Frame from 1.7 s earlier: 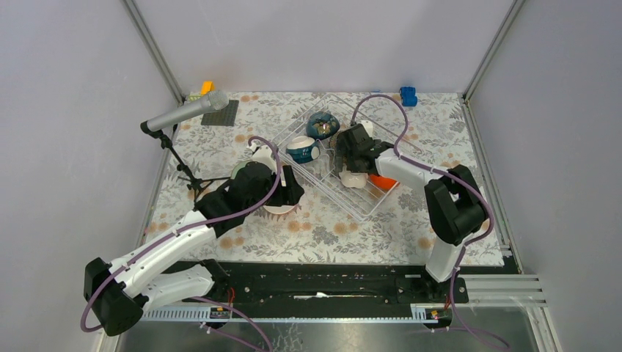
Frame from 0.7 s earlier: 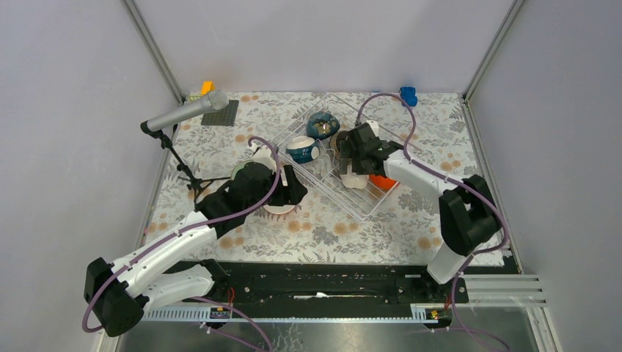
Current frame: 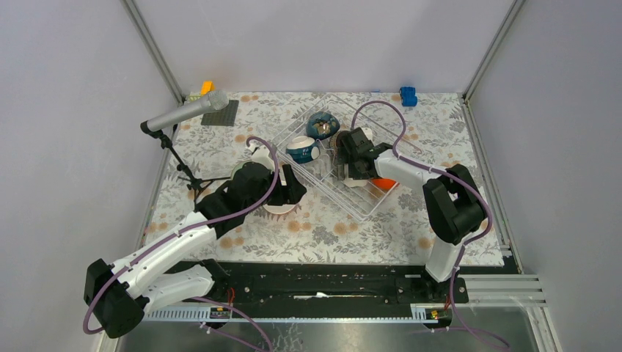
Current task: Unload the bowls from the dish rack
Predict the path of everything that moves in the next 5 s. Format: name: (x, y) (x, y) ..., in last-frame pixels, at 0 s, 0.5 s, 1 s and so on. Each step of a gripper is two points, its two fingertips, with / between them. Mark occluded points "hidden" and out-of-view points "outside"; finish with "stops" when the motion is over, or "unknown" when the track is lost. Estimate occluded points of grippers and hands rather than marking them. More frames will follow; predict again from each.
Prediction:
robot's right gripper: (344, 177)/(370, 176) (343, 177)/(369, 176) (343, 177)/(368, 176) (341, 176)/(367, 175) (356, 170)/(356, 170) (340, 180)/(341, 179) (334, 186)/(353, 174) (345, 161)/(370, 166) (347, 172)/(373, 173) (345, 171)/(365, 170) (343, 173)/(365, 171)

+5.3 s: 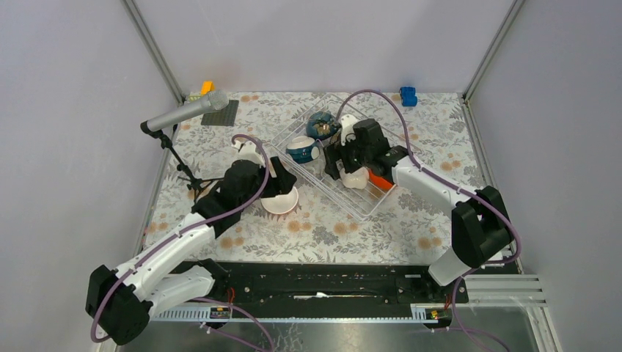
teal bowl with white inside: (303, 150) (303, 150) (303, 150) hidden hidden (315, 145) (324, 138) (323, 137) (323, 138) (329, 133) (342, 135)
robot's left gripper: (276, 179)/(295, 177) (269, 175)/(288, 169) (265, 172)/(285, 166) (263, 174)/(282, 169) (262, 175)/(281, 169) (261, 175)/(281, 170) (271, 177)/(289, 173) (276, 178)/(293, 173) (273, 179)/(291, 174) (268, 179)/(286, 174) (265, 180)/(283, 175)
robot's right gripper: (326, 171)/(346, 158) (322, 158)/(324, 131) (316, 160)/(310, 134) (310, 162)/(303, 140) (310, 160)/(303, 141) (311, 148)/(309, 126) (327, 116)/(334, 109) (335, 124)/(349, 118) (336, 132)/(347, 131) (345, 134)/(345, 134) (371, 122)/(371, 122)

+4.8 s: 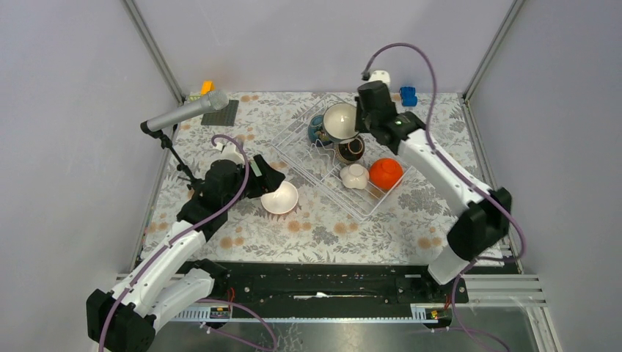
teal bowl with white inside: (341, 122) (344, 164) (324, 215) (305, 221) (301, 217) (293, 202) stops
plain white bowl: (280, 197) (280, 197) (280, 197) (279, 196) (276, 193) (269, 180) stops
small scalloped cream bowl: (354, 176) (354, 176) hidden (354, 176) (354, 176) (354, 176) (354, 176) (354, 176) (354, 176) (342, 178) (340, 179)
robot's left gripper: (265, 180)/(284, 175) (263, 181)/(282, 176) (261, 183)/(280, 178) (252, 185)/(273, 177) (252, 186)/(273, 177) (248, 185)/(269, 174) (251, 183)/(271, 173) (256, 183)/(277, 175) stops
robot's right gripper: (361, 120)/(361, 120) (360, 156)/(360, 156) (338, 204)/(338, 204) (320, 210)/(320, 210) (318, 207)/(318, 207) (304, 193)/(310, 191) (297, 183)/(314, 174) (340, 151)/(362, 146) (353, 155)/(374, 152) (343, 174)/(357, 173) (336, 175)/(357, 176)

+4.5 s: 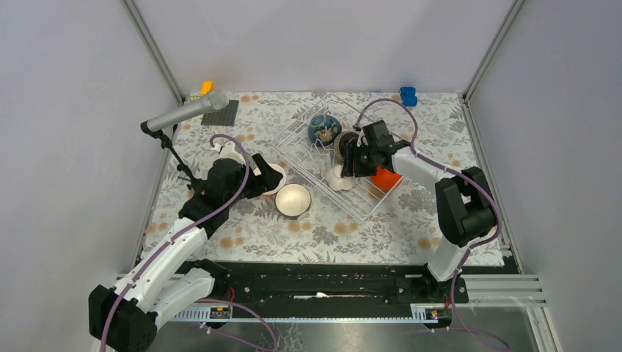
robot's right gripper: (342, 175)/(355, 175) (336, 175)/(357, 177) (330, 168)/(350, 175) (332, 170)/(351, 176) (338, 164)/(349, 167) (341, 166)/(362, 169) (335, 172)/(355, 180) (333, 170)/(350, 182) (337, 172)/(349, 182) (337, 172)/(345, 178) (347, 159)/(358, 163)

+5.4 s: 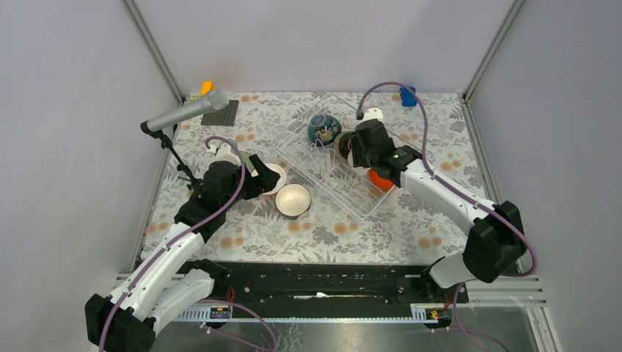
small scalloped cream bowl: (361, 163) hidden hidden hidden (366, 175) (364, 176) (364, 178) hidden (457, 189) (443, 189) (434, 187)
robot's left gripper: (258, 182)/(278, 174) (257, 181)/(278, 174) (256, 182)/(277, 174) (256, 182)/(276, 175) (257, 181)/(277, 174) (257, 182)/(277, 174) (257, 181)/(277, 174) (258, 182)/(279, 175) (270, 186)/(289, 179) stops
robot's right gripper: (357, 156)/(371, 153) (356, 174)/(374, 166) (345, 181)/(366, 172) (346, 178)/(371, 170) (354, 163)/(379, 161) (350, 170)/(362, 170) (352, 177)/(353, 177) (378, 150)/(380, 150) (449, 167)/(450, 168) (432, 179)/(434, 180) (422, 158)/(442, 169)

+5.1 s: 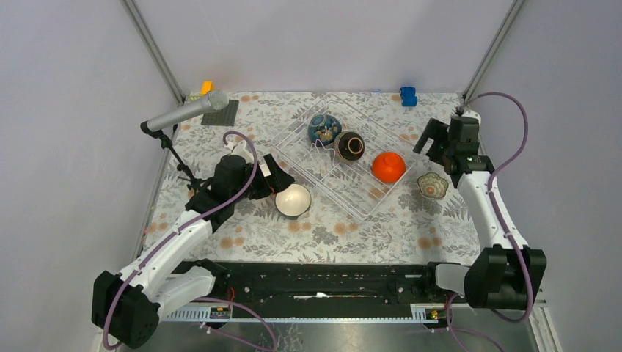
dark brown bowl: (349, 147) (349, 147) (349, 147) (349, 146) (351, 143) (357, 144) (361, 146) (363, 147) (363, 146) (375, 137) (439, 118)
robot's right gripper: (417, 145)/(442, 156) (358, 145)/(384, 141) (334, 159)/(355, 143) (341, 163)/(359, 146) (346, 157)/(360, 146) (357, 158)/(374, 150) (370, 145)/(374, 145) (373, 143)/(384, 145) (377, 147)/(379, 147) (391, 134)/(391, 134) (458, 134)/(458, 134)

